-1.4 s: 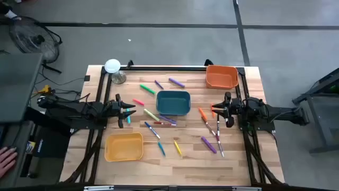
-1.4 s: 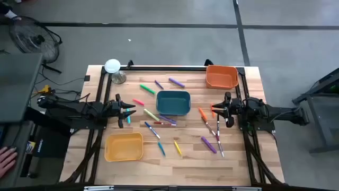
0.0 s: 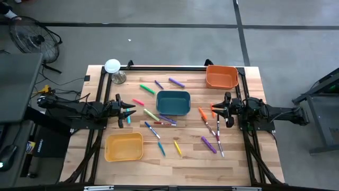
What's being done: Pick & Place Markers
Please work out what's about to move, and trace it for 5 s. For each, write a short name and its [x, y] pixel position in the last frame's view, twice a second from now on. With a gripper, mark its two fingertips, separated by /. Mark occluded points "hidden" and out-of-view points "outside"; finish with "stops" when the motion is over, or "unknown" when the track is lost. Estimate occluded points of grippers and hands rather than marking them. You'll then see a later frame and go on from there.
robot's left gripper: [136, 107]/[136, 111] [136, 107]/[136, 111] [136, 107]/[136, 111] [136, 107]/[136, 111] [133, 99]/[134, 102] stops

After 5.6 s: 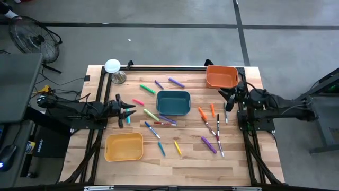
robot's left gripper: [136, 107]/[136, 111] [135, 103]/[136, 107] [134, 102]/[136, 106] stops
robot's right gripper: [218, 91]/[219, 89] [208, 87]/[210, 84] [192, 76]/[193, 73] [182, 75]/[184, 70] [175, 80]/[178, 75] [170, 79]/[173, 74] [170, 78]/[173, 73] [173, 82]/[175, 77] [173, 85]/[176, 80] [174, 85]/[175, 82] [174, 84]/[175, 83]

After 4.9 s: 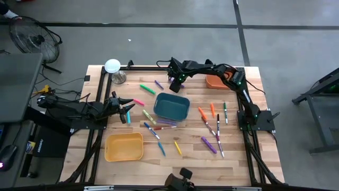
light purple highlighter: [176, 83] [177, 83] [184, 72] [205, 72] [218, 74] [220, 76] [218, 76] [217, 76] hidden hidden hidden
robot's right gripper: [174, 84]/[175, 83] [175, 84]/[176, 83] [184, 73]/[184, 71] [204, 70]/[205, 69] [220, 78]/[220, 76] [217, 77]/[217, 76] [216, 78]/[216, 75] [216, 76]/[218, 72] [218, 76]/[222, 72] [217, 81]/[221, 79] [214, 96]/[219, 93]

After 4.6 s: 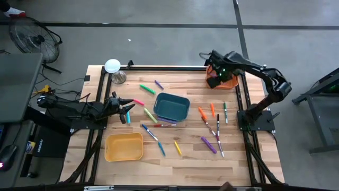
orange highlighter: [212, 110] [212, 110] [212, 110] [212, 110] [212, 110] [212, 110] [212, 110] hidden hidden hidden [200, 92]
robot's right gripper: [217, 86]/[222, 83] [213, 98]/[218, 95] [212, 109]/[217, 107] [210, 110]/[215, 109] [209, 109]/[214, 107] [210, 110]/[215, 109] [210, 113]/[214, 112] [211, 117]/[214, 116] [212, 117]/[213, 117] [213, 114]/[214, 114] [204, 98]/[205, 98]

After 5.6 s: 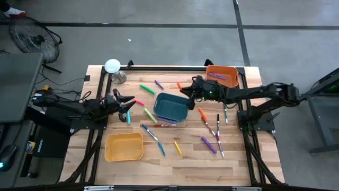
orange highlighter: [181, 89] [170, 92] [167, 94] [167, 95] [160, 95] [153, 96] [141, 104] [129, 121] [125, 137] [124, 147] [124, 149]
robot's left gripper: [136, 98]/[137, 101] [152, 93]/[152, 97] [167, 92]/[167, 96] [170, 94]/[170, 95] [170, 94]/[170, 95] [166, 94]/[166, 95] [143, 103]/[143, 105] [133, 124]/[133, 125] [126, 138]/[126, 139] [123, 143]/[123, 146] [125, 137]/[126, 140]
robot's right gripper: [179, 91]/[179, 91] [167, 95]/[167, 94] [166, 96]/[167, 95] [167, 97]/[167, 96] [167, 98]/[167, 95] [176, 92]/[178, 85] [181, 94]/[184, 88] [184, 97]/[187, 90] [185, 98]/[188, 91] [187, 99]/[189, 93] [190, 98]/[194, 92]

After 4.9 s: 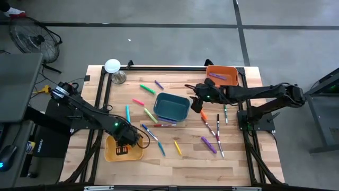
robot's left gripper: [123, 139]/[124, 142] [133, 121]/[133, 124] [127, 102]/[129, 103] [125, 99]/[128, 100] [124, 100]/[131, 102] [123, 105]/[129, 107] [124, 111]/[131, 112] [125, 116]/[131, 116] [127, 117]/[131, 118] [128, 116]/[129, 116] [129, 109]/[130, 110]
robot's right gripper: [190, 97]/[193, 91] [194, 105]/[197, 99] [199, 107]/[203, 101] [206, 101]/[211, 95] [211, 105]/[216, 101] [208, 114]/[212, 109] [207, 117]/[211, 112] [208, 118]/[211, 113] [208, 120]/[211, 115] [208, 122]/[211, 117] [207, 119]/[210, 114]

